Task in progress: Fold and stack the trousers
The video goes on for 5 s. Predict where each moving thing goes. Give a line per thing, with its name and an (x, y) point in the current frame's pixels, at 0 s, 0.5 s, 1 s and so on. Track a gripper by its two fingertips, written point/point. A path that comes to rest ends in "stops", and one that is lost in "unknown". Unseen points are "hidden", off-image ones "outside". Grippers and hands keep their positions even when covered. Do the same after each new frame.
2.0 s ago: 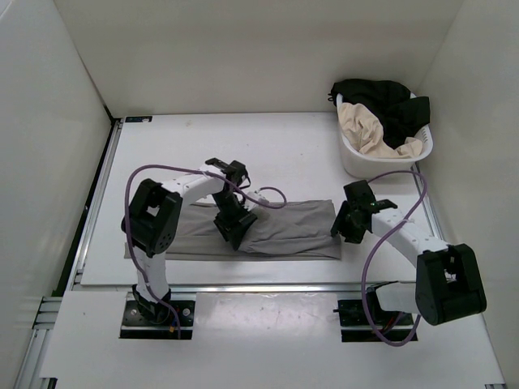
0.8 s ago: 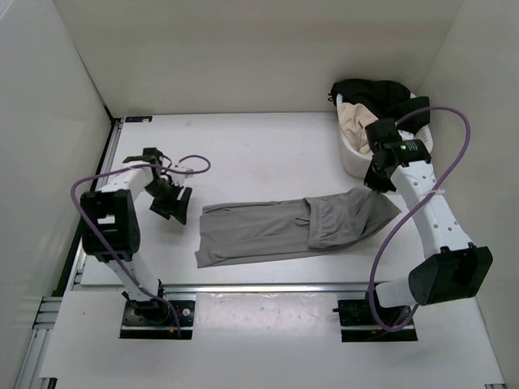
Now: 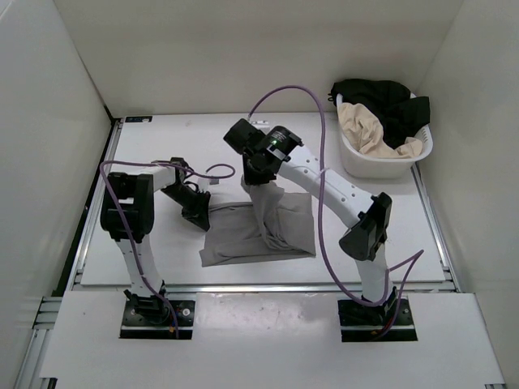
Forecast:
robot's left gripper: (210, 229)/(210, 229) (213, 220)/(213, 220) (180, 195)/(190, 195) (216, 188)/(228, 198) (226, 216)/(230, 220) (220, 230)/(220, 230) (205, 240)/(212, 259) (204, 202)/(215, 215) (218, 213)/(218, 213) (219, 210)/(219, 210) (217, 208)/(217, 208)
robot's right gripper: (256, 182)/(256, 182) (233, 203)/(233, 203) (195, 221)/(209, 212) (284, 205)/(302, 206) (299, 205)/(317, 211) (296, 215)/(314, 221) (295, 216)/(312, 222) (278, 225)/(291, 223) (214, 245)/(227, 231) (209, 260)/(220, 248) (207, 252)/(215, 242)

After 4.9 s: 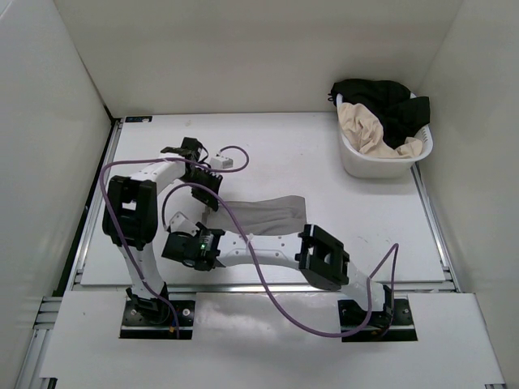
grey trousers: (253, 232) (253, 232) (251, 232) (250, 232) (250, 232) (249, 232) (248, 232) (248, 233) (248, 233) (250, 227) (253, 205)
robot's left gripper: (217, 208)/(217, 208) (217, 207)/(217, 207) (215, 202)/(215, 202) (213, 205)/(213, 205) (212, 207)/(212, 207) (211, 207)/(211, 207) (206, 206)/(206, 206) (194, 198)/(207, 203) (193, 238)/(207, 242) (206, 236)/(206, 236) (212, 202)/(214, 203)
robot's right gripper: (208, 252)/(216, 242) (208, 253)/(215, 243) (212, 251)/(212, 251) (201, 266)/(212, 254) (262, 228)/(279, 227) (290, 245)/(304, 248) (298, 251)/(300, 252) (286, 232)/(308, 236) (293, 229)/(306, 232) (297, 225)/(297, 225) (302, 189)/(302, 189)

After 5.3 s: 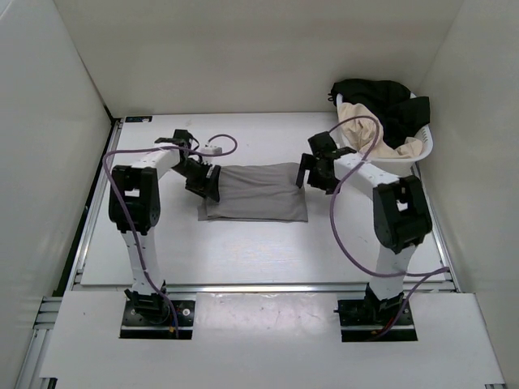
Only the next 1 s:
robot's left gripper: (206, 196)/(219, 199) (151, 164)/(177, 169) (114, 222)/(142, 220)
robot's right gripper: (301, 186)/(325, 192) (341, 185)/(372, 195) (370, 208)/(400, 224)

